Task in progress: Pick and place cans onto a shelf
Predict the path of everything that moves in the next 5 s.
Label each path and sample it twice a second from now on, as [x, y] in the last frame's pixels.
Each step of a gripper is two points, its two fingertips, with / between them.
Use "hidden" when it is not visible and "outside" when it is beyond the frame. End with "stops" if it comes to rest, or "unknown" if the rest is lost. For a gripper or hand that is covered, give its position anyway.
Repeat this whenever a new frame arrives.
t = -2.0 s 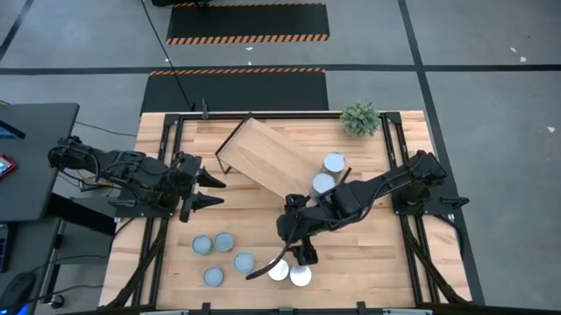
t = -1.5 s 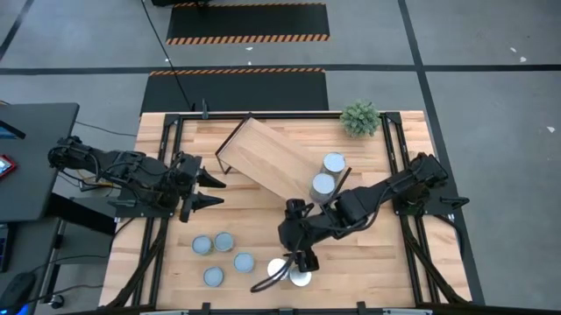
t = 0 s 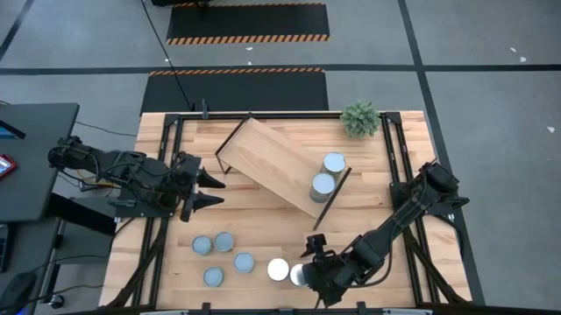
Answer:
tall can with silver lid: [300, 274] [300, 274] [300, 274] [300, 273] [297, 270] [289, 261] [281, 247] [274, 207] [290, 170] [303, 147] [306, 148]
tall can with silver lid: [278, 270] [278, 270] [278, 270] [278, 270] [277, 269] [270, 269] [266, 269] stops
robot's left gripper: [226, 186]/[224, 200] [225, 183]/[225, 196] [225, 183]/[225, 196] [225, 184]/[225, 196] [225, 184]/[225, 196] [225, 184]/[225, 196] [225, 184]/[225, 196] [225, 180]/[226, 193] [225, 175]/[226, 188] stops
robot's right gripper: [308, 285]/[302, 256] [303, 290]/[297, 262] [303, 288]/[296, 261] [301, 283]/[295, 258] [301, 284]/[296, 263] [295, 280]/[289, 258] [280, 259]/[274, 236] [268, 220]/[264, 196] [291, 172]/[289, 150] [301, 153]/[299, 134] [305, 154]/[303, 136]

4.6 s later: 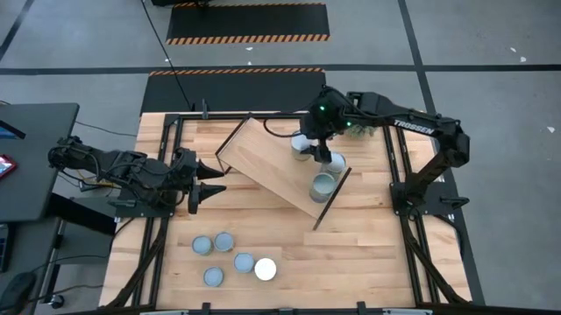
tall can with silver lid: [303, 146] [307, 148] [309, 151] [309, 152] [309, 152] [309, 153] [309, 153] [309, 153] [309, 155] stops
robot's right gripper: [301, 153]/[299, 134] [306, 155]/[303, 137] [308, 159]/[306, 141] [309, 160]/[306, 141] [307, 158]/[304, 137] [301, 157]/[305, 136] [299, 155]/[308, 135] [301, 156]/[310, 136] [303, 157]/[309, 138] [307, 166]/[303, 145] [310, 168]/[304, 147]

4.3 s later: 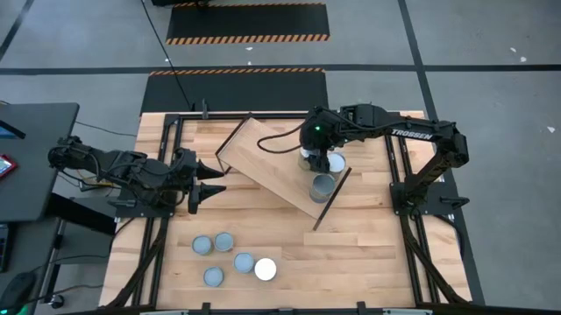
robot's left gripper: [224, 175]/[226, 188] [224, 175]/[226, 188] [224, 175]/[226, 188] [224, 175]/[226, 188] [224, 175]/[226, 188] [224, 175]/[226, 188] [224, 175]/[226, 188] [223, 196]/[223, 209] [227, 214]/[225, 227] [231, 236]/[228, 250] [240, 254]/[238, 268]
robot's right gripper: [305, 161]/[307, 141] [308, 167]/[303, 147] [311, 170]/[306, 147] [306, 164]/[302, 140] [296, 159]/[296, 134] [292, 159]/[294, 136] [302, 162]/[301, 139] [290, 161]/[291, 137] [276, 193]/[277, 168] [275, 227]/[275, 200] [282, 272]/[280, 243]

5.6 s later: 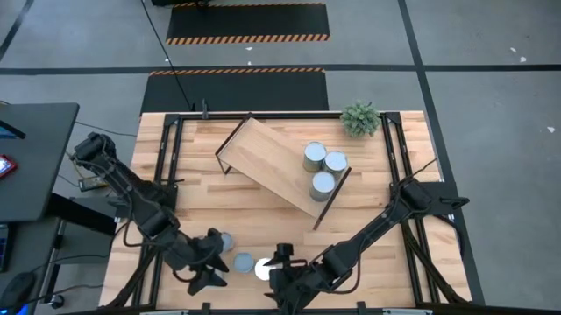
tall can with silver lid: [266, 269] [266, 269] [266, 269] [266, 269] [266, 269] [260, 239] [264, 182] [277, 146] [279, 142] stops
robot's left gripper: [228, 272]/[226, 285] [226, 273]/[225, 286] [227, 273]/[225, 286] [227, 272]/[226, 285] [229, 268]/[228, 281] [235, 255]/[234, 266] [242, 238]/[240, 250] [248, 224]/[246, 236] stops
robot's right gripper: [265, 293]/[264, 265] [260, 284]/[260, 256] [265, 283]/[264, 256] [267, 281]/[265, 259] [269, 279]/[267, 258] [256, 252]/[256, 230] [254, 186]/[261, 167] [271, 148]/[282, 133] [272, 140]/[284, 127] [273, 146]/[285, 132] [281, 153]/[294, 134]

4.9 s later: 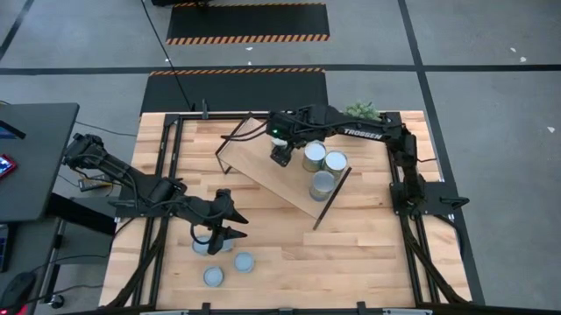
robot's right gripper: [279, 151]/[293, 133] [290, 149]/[303, 130] [269, 132]/[283, 115] [267, 141]/[280, 123] [272, 148]/[283, 130] [275, 152]/[280, 134] [280, 157]/[276, 137] [283, 159]/[281, 136] [293, 152]/[293, 128] [286, 154]/[294, 133] [276, 148]/[290, 131]

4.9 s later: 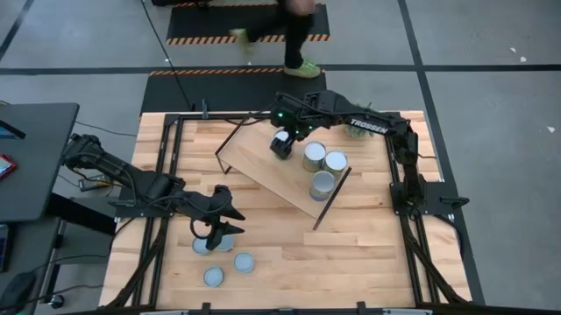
tall can with silver lid: [283, 145] [283, 145] [284, 145] [288, 148] [293, 155] [297, 163] [301, 171] [304, 175] stops
robot's left gripper: [245, 219]/[244, 231] [244, 219]/[244, 231] [244, 219]/[243, 231] [244, 219]/[243, 231] [244, 219]/[243, 231] [243, 219]/[243, 231] [243, 219]/[243, 231] [243, 219]/[243, 231] [243, 219]/[243, 231] [239, 217]/[238, 228] [225, 210]/[223, 221]
robot's right gripper: [276, 148]/[290, 131] [271, 144]/[286, 126] [275, 146]/[286, 132] [283, 154]/[283, 136] [288, 159]/[287, 140] [288, 176]/[286, 157] [296, 184]/[293, 165] [300, 187]/[296, 168] [300, 189]/[296, 166] [299, 189]/[296, 166] [289, 185]/[287, 160]

